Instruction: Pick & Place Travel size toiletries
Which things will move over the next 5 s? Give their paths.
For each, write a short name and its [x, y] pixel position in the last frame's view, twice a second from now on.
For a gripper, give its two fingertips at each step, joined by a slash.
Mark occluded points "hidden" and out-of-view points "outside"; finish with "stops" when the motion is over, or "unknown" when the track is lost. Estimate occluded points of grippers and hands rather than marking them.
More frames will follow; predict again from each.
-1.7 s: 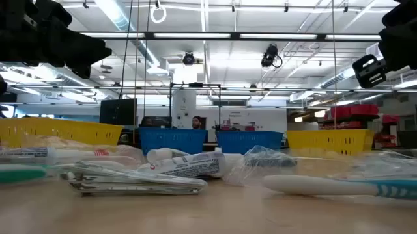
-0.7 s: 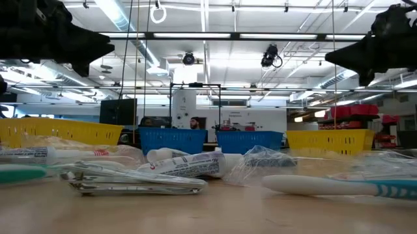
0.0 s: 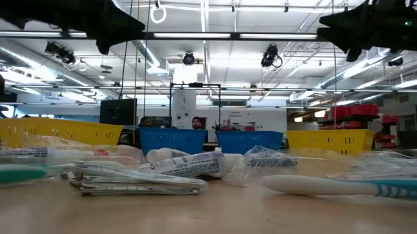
robot's left gripper: [147, 35]/[147, 28] [162, 45]/[164, 38] [167, 74]/[170, 65] [100, 63]/[95, 43] outside outside outside outside outside outside outside
robot's right gripper: [317, 20]/[315, 30] [297, 34]/[296, 43] [285, 48]/[280, 62] [274, 55]/[268, 68] [275, 63]/[269, 77] [276, 68]/[271, 80] stops

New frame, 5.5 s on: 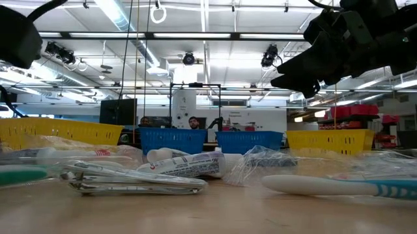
slim black toiletry item: hidden [40, 58] [73, 56] [87, 60] hidden hidden hidden hidden hidden hidden hidden
robot's left gripper: outside outside [84, 65]/[85, 65] [85, 59]/[86, 59] [75, 118]/[77, 118] [62, 143]/[64, 143] [69, 141]/[77, 140] [98, 113]/[104, 108] [134, 78]/[137, 68] [137, 38]/[134, 15] [126, 89]/[112, 69]
robot's right gripper: [277, 71]/[271, 83] [277, 70]/[271, 83] [275, 68]/[270, 81] [275, 68]/[270, 81] [275, 68]/[270, 81] [276, 73]/[271, 85] [278, 81]/[272, 93] [281, 80]/[274, 93] [289, 86]/[279, 99] [286, 90]/[277, 103] [284, 86]/[276, 99]

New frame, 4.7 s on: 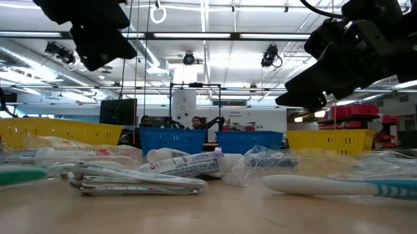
white toothpaste tube: [26, 158] [26, 158] [26, 158] [26, 158] [27, 158] [45, 138] [138, 86] [171, 93] [171, 119] hidden hidden
robot's left gripper: [136, 57]/[128, 27] [119, 100]/[109, 87] [87, 143]/[72, 141] [72, 165]/[52, 169] [64, 174]/[48, 178] [86, 157]/[82, 157] [182, 88]/[185, 85] [196, 95]/[199, 94] [191, 119]/[193, 120] [179, 140]/[181, 141] [179, 139]/[183, 141]
robot's right gripper: [285, 87]/[276, 101] [284, 85]/[276, 98] [286, 89]/[277, 102] [286, 94]/[278, 105] [287, 97]/[279, 108] [298, 122]/[289, 127] stops

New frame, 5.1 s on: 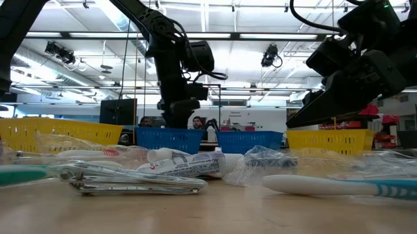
silver nail clipper: [387, 165] [387, 165] [387, 165] [387, 165] [387, 165] [387, 165] [341, 138] [263, 92] hidden hidden hidden
robot's left gripper: [181, 137]/[185, 139] [193, 107]/[196, 107] [203, 91]/[204, 90] [210, 85]/[212, 83] [210, 85]/[211, 83] [209, 85]/[210, 84] [176, 75]/[176, 72] [177, 63]/[178, 60] [181, 61]/[182, 58] [183, 60]/[183, 57] [187, 55]/[187, 51]
robot's right gripper: [298, 120]/[288, 126] [299, 123]/[292, 130] [319, 122]/[310, 134] [349, 120]/[352, 132] [387, 161]/[392, 171] [392, 178]/[393, 182] [340, 139]/[340, 141] [258, 89]/[259, 91] [257, 110]/[258, 110] [251, 139]/[252, 139] [247, 138]/[252, 137]

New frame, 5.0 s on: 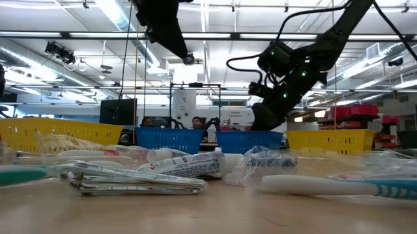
robot's left gripper: [187, 55]/[187, 51] [189, 37]/[189, 30] [190, 30]/[189, 23] [195, 49]/[194, 41] [192, 46]/[193, 39] [184, 36]/[184, 29] [182, 40]/[182, 34] stops
robot's right gripper: [247, 138]/[252, 137] [244, 97]/[246, 101] [271, 72]/[263, 83] [300, 71]/[285, 86] [352, 63]/[323, 85] [380, 58]/[346, 80] [399, 81]/[370, 94] outside outside outside outside

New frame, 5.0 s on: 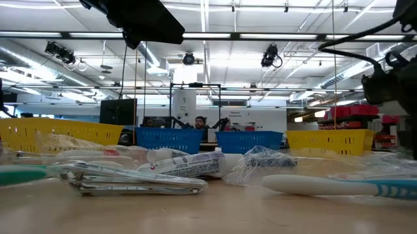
plastic-wrapped toothbrush: [409, 159] [411, 159] [387, 124] [353, 99] [346, 121] [352, 130] stops
robot's right gripper: outside outside [403, 115]/[402, 116] [337, 101]/[337, 101] [332, 126]/[332, 126] [338, 141]/[337, 140] [343, 135]/[339, 132] [325, 111]/[324, 110] [286, 93]/[283, 97] [269, 60]/[258, 68] [284, 38]/[264, 55]

